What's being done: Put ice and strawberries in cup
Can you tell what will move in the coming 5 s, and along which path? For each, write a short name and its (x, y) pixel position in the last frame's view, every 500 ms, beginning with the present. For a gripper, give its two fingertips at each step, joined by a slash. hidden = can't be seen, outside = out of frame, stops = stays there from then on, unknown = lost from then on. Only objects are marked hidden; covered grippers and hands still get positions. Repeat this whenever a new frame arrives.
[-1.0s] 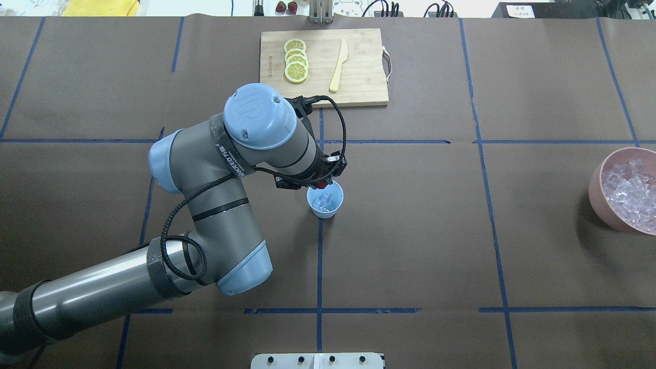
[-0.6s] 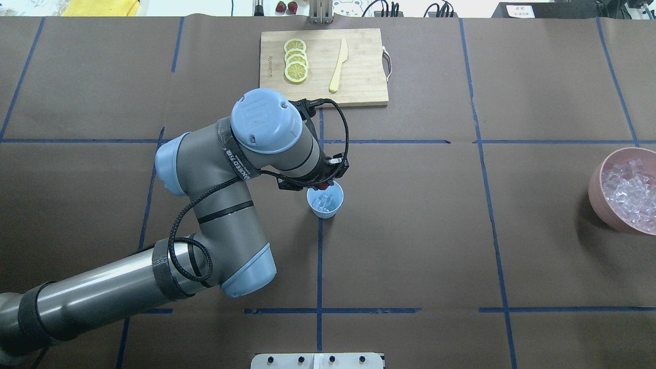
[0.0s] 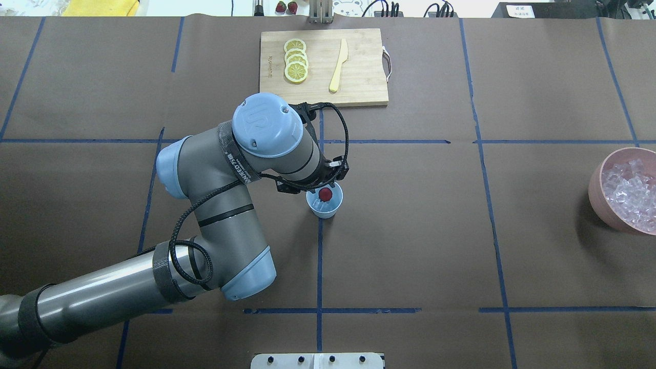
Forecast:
robot's left gripper: (315, 178)/(331, 173) (312, 177)/(333, 171) (230, 170)/(255, 169) (33, 148)/(65, 158) outside outside outside outside outside stops

